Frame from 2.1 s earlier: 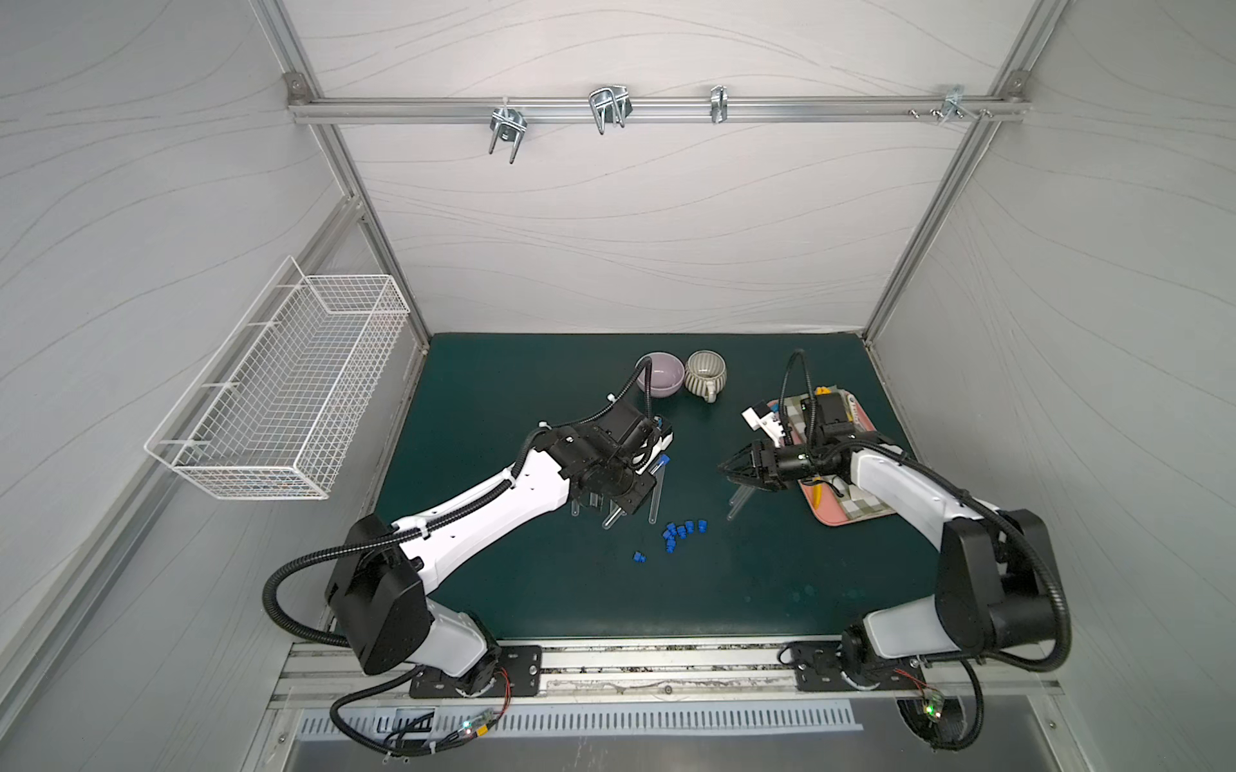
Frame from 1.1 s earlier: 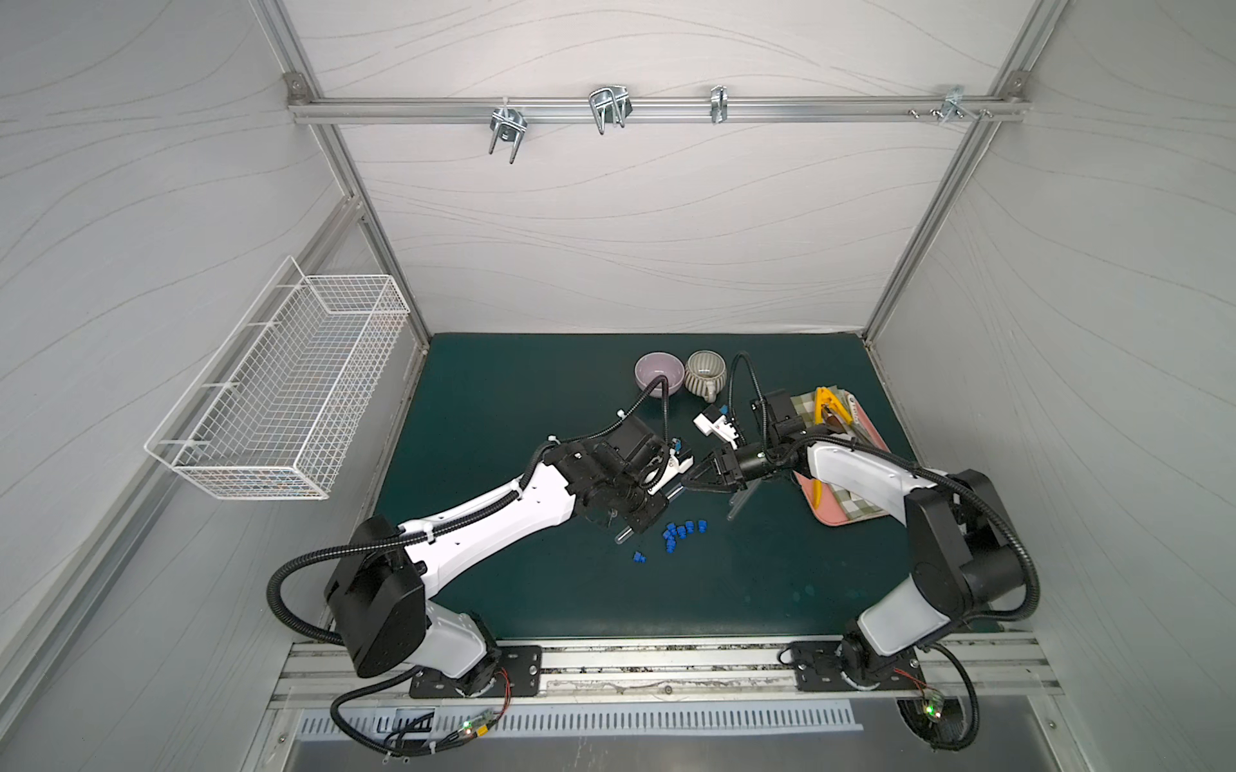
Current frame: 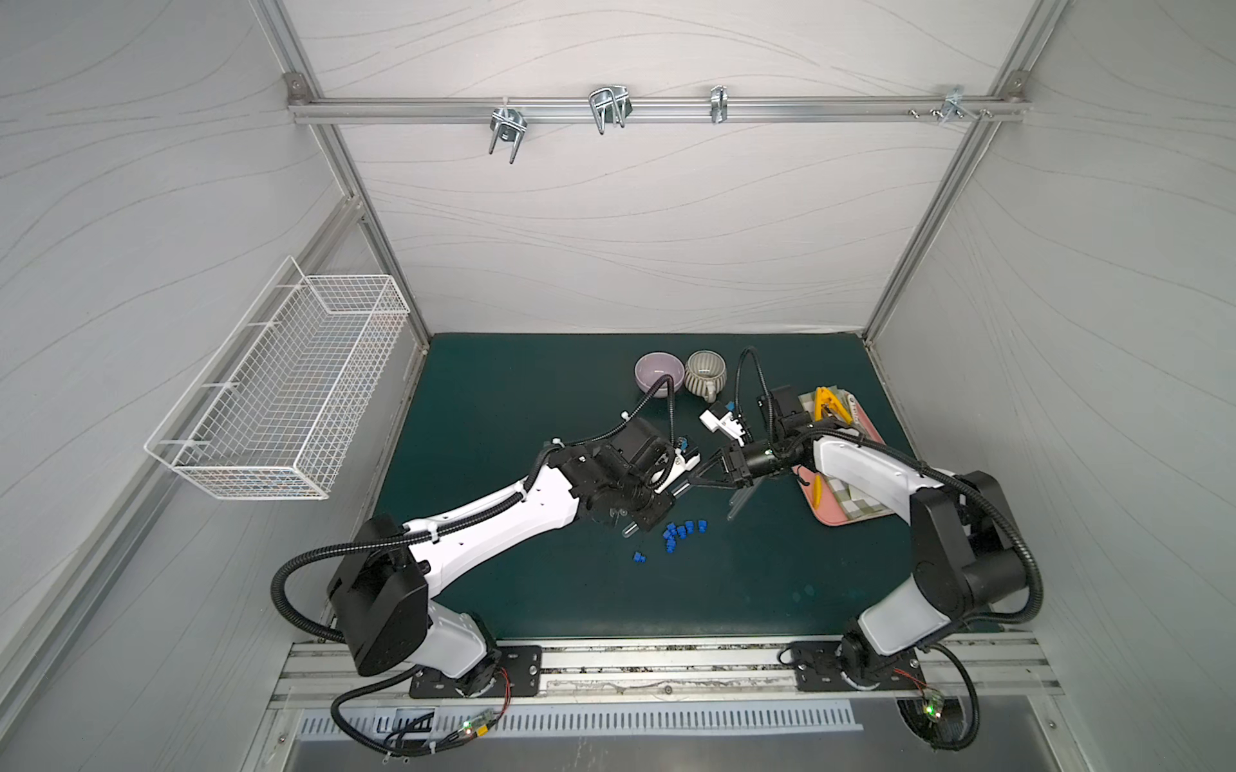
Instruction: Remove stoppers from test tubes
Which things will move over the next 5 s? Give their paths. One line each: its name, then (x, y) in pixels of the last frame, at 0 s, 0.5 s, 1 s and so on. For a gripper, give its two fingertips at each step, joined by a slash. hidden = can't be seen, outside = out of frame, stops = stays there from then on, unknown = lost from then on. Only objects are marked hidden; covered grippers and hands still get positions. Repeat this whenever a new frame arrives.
clear test tube: (657, 508) (664, 500) (670, 492) (653, 498) (641, 500) (640, 490) (643, 480) stops
blue stopper: hidden hidden hidden hidden (728, 465) (726, 492) (716, 514) (709, 523) stops
left gripper: (674, 484)/(682, 492) (682, 477)/(689, 484) (686, 471)/(693, 479) (674, 472)/(681, 480) (660, 473)/(668, 479) (648, 470)/(657, 473) (643, 465)/(653, 467) (643, 466)/(653, 468) (641, 466)/(655, 468) (641, 457)/(658, 459) (659, 445)/(676, 450)
right gripper: (689, 477)/(693, 482) (697, 471)/(701, 479) (703, 465)/(707, 473) (716, 456)/(720, 463) (726, 461)/(730, 468) (724, 488)/(728, 495) (715, 511)/(719, 517) (709, 519)/(713, 527) (707, 517)/(713, 528) (713, 500)/(721, 512) (739, 469)/(747, 482)

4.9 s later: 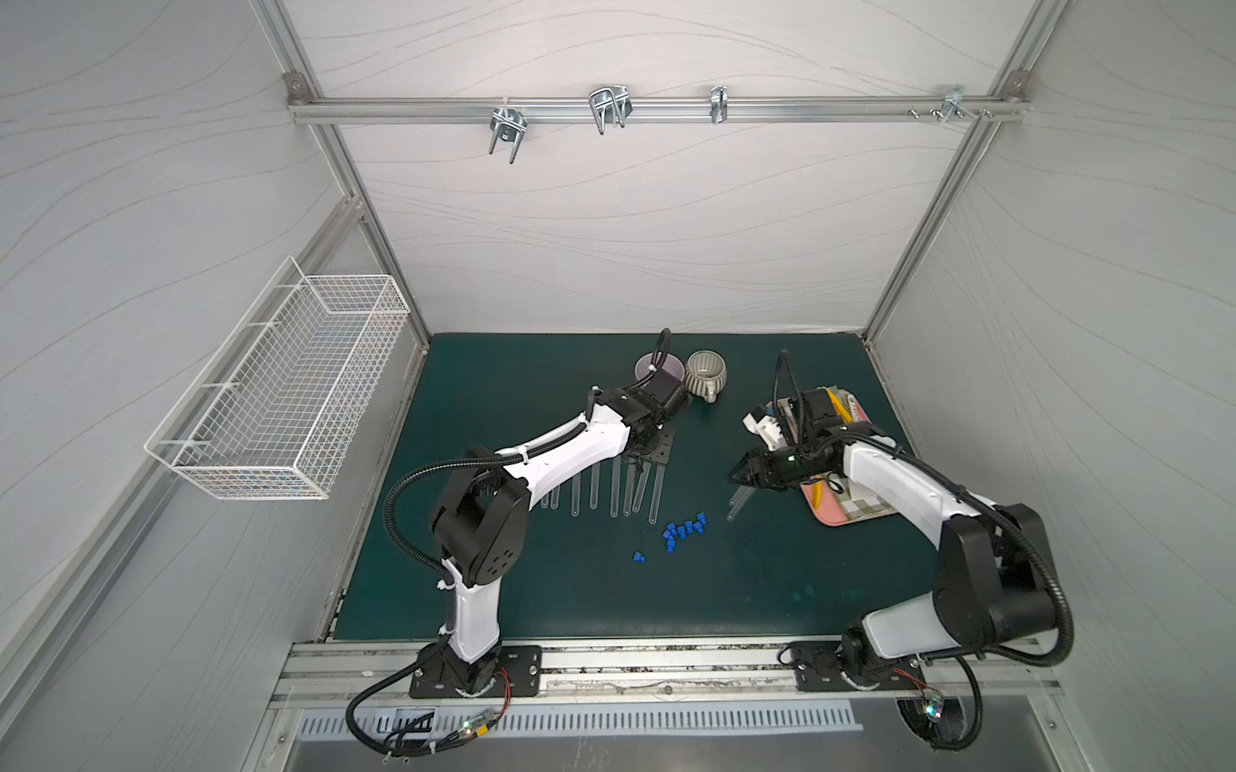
clear test tube: (749, 481) (749, 481) hidden (749, 481) (748, 481) (745, 481) (744, 478) (726, 474) stops
left gripper: (643, 442)/(661, 446) (722, 459)/(738, 469) (745, 467)/(761, 477) (749, 467)/(763, 477) (751, 467)/(760, 475) (751, 467)/(759, 475) (751, 464)/(759, 472) (735, 460)/(743, 468) stops
right gripper: (728, 473)/(736, 484) (784, 455)/(790, 473) stops

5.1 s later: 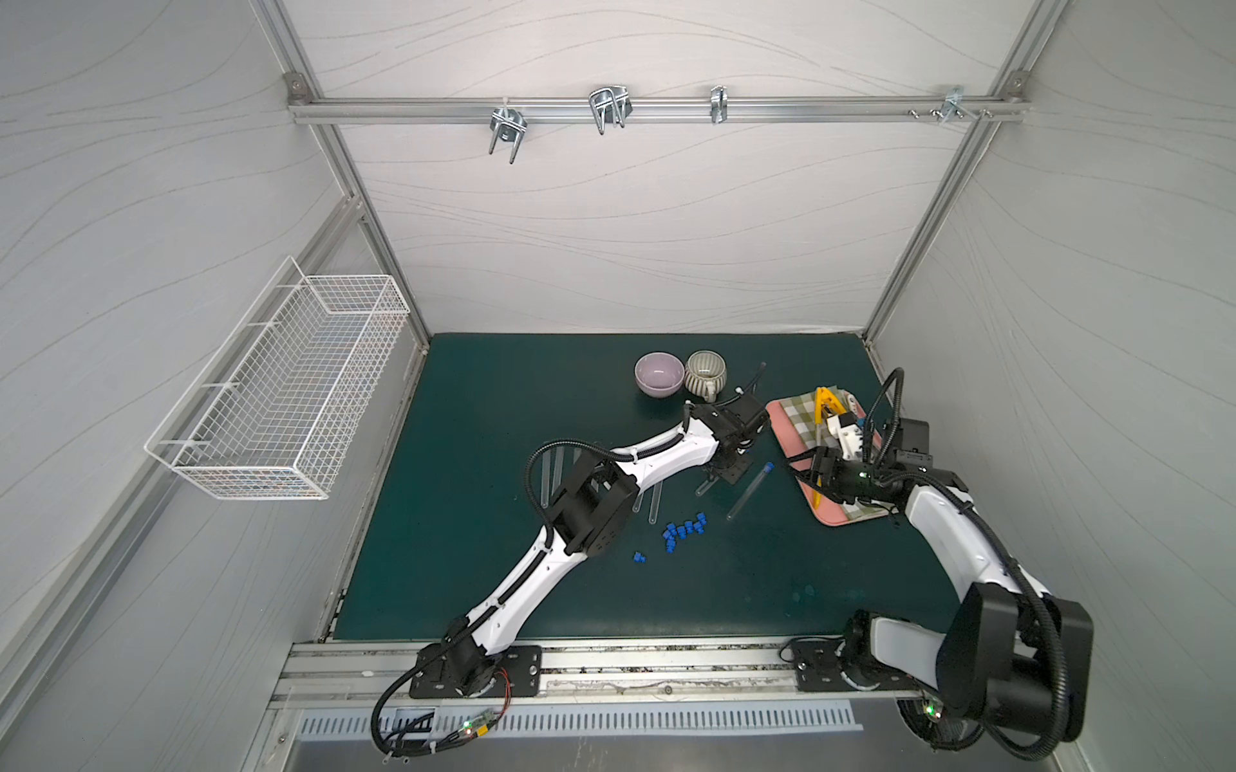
clear test tube: (724, 473) (702, 460) (666, 479) (643, 496) (645, 499) (648, 505) (651, 510) (653, 510) (654, 508) (659, 502) (665, 496)
blue stopper: hidden (724, 430) (696, 452) (676, 467) (678, 471) (681, 477) (688, 481) hidden hidden hidden hidden
left gripper: (736, 457)/(744, 465) (713, 441)/(721, 449) (681, 458)/(689, 466) (661, 473)/(669, 481) (663, 476)/(671, 484) (665, 483)/(673, 491) (669, 486)/(676, 494) (670, 486)/(678, 494) (672, 485)/(679, 493) (678, 481)/(685, 488) (685, 476)/(692, 483)
right gripper: (788, 457)/(796, 475) (785, 457)/(792, 475) (749, 459)/(756, 475) (713, 466)/(722, 481) (704, 470)/(712, 485) (691, 475)/(699, 488) (684, 476)/(689, 486) (686, 479)/(689, 484) (687, 478)/(691, 484) (694, 473)/(698, 479) (701, 468)/(705, 475)

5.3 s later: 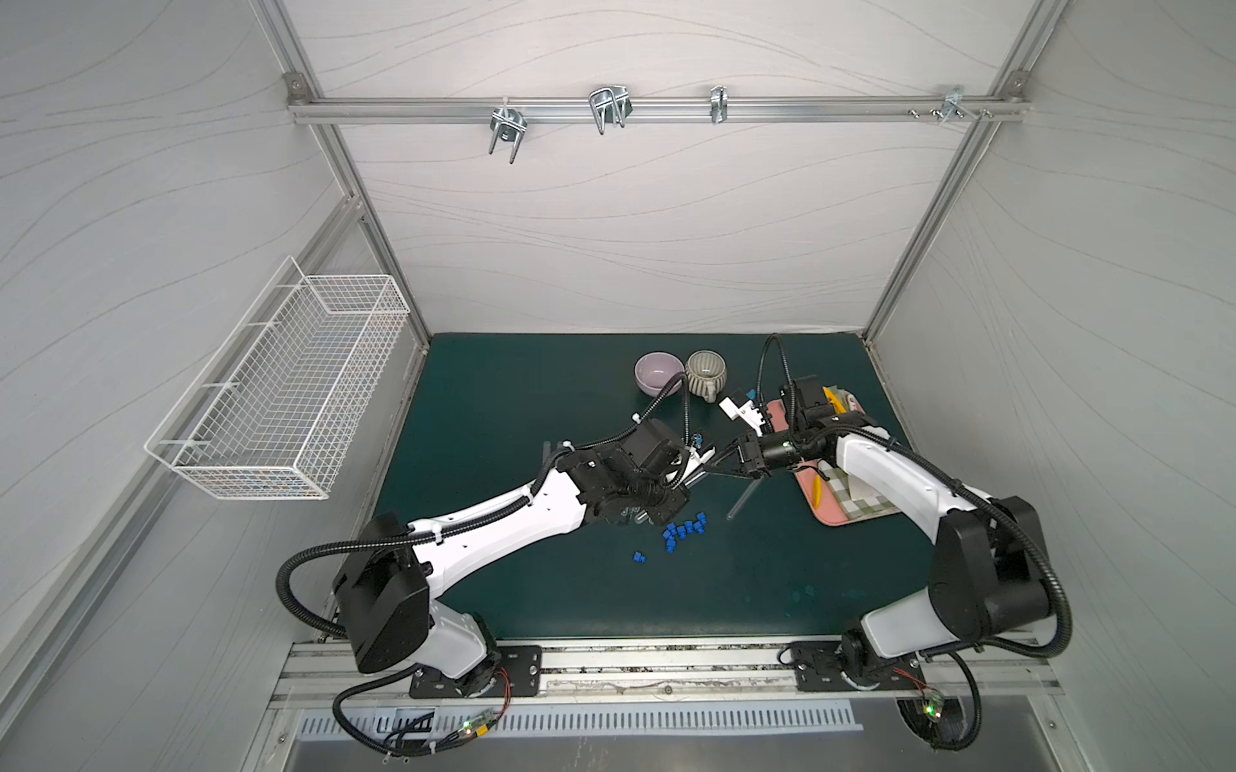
clear test tube: (668, 492) (654, 497) (641, 495) (659, 480) (672, 483) stops
blue stopper: hidden hidden (726, 472) (720, 508) (715, 521) stops
left gripper: (689, 473)/(695, 481) (676, 473)/(683, 481) (658, 470)/(667, 477) (664, 463)/(673, 467) (674, 467)/(684, 471) (676, 472)/(687, 476) (674, 470)/(690, 474) (699, 453)/(715, 460) (735, 467)/(751, 475) (752, 477)/(764, 484) (753, 473)/(761, 479)
right gripper: (705, 465)/(709, 473) (717, 459)/(721, 467) (724, 468)/(728, 476) (718, 504)/(722, 510) (713, 518)/(717, 525) (714, 515)/(719, 523) (719, 501)/(727, 511) (746, 479)/(756, 491) (785, 461)/(796, 477) (800, 455)/(812, 473) (801, 454)/(812, 473)

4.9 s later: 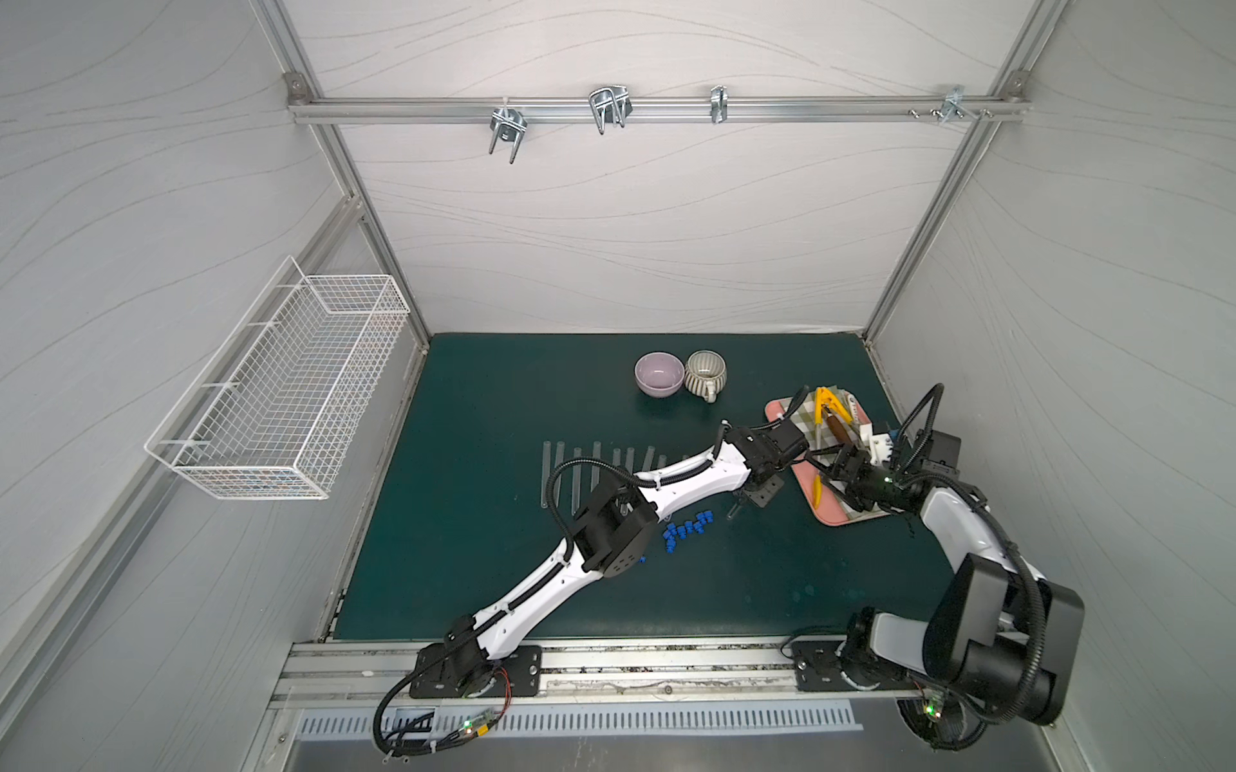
clear test tube: (747, 494) (734, 479) (721, 464) (697, 462) (664, 488) (663, 499) (664, 502) (664, 502) (664, 503) (668, 502) (675, 497)
blue stopper: hidden hidden hidden (726, 432) (695, 459) (697, 472) (699, 475) (699, 475) hidden hidden hidden
left gripper: (755, 477)/(763, 482) (744, 460)/(752, 467) (733, 444)/(741, 451) (711, 441)/(719, 449) (681, 465)/(688, 473) (682, 477)/(689, 485) (684, 481)/(691, 488) (684, 481)/(691, 489) (684, 482)/(691, 490) (687, 480)/(695, 488) (694, 476)/(702, 484)
right gripper: (801, 454)/(813, 473) (797, 454)/(810, 474) (793, 454)/(808, 476) (780, 456)/(792, 477) (721, 465)/(729, 481) (698, 470)/(704, 484) (695, 472)/(700, 483) (695, 473)/(699, 481) (697, 474)/(701, 482) (702, 473)/(705, 479) (708, 468)/(712, 475)

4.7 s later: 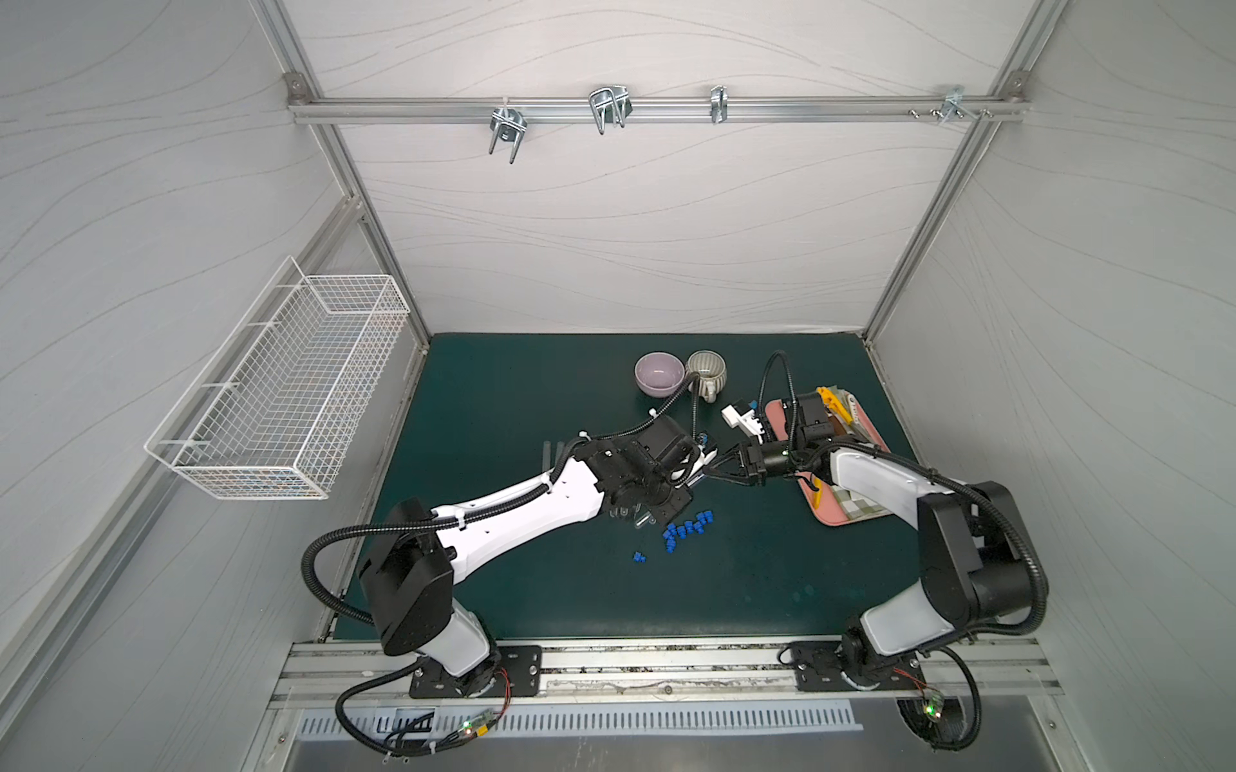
clear test tube: (670, 500) (677, 494) (670, 495) (651, 499) (681, 466) (694, 473) stops
blue stopper: hidden hidden (718, 463) (732, 468) (728, 508) (724, 513) (722, 513) stops
left gripper: (689, 479)/(697, 486) (697, 475)/(705, 482) (690, 475)/(698, 482) (673, 471)/(681, 479) (686, 450)/(696, 454) (697, 458)/(707, 462) (701, 461)/(711, 465) (703, 461)/(712, 465) (701, 458)/(716, 463) (674, 437)/(692, 442) (512, 469)/(531, 473)
right gripper: (705, 471)/(709, 477) (711, 465)/(715, 472) (717, 459)/(721, 467) (730, 464)/(734, 472) (726, 504)/(730, 512) (724, 509)/(728, 517) (725, 505)/(731, 515) (741, 472)/(749, 485) (757, 460)/(765, 472) (775, 446)/(784, 464) (811, 455)/(817, 477)

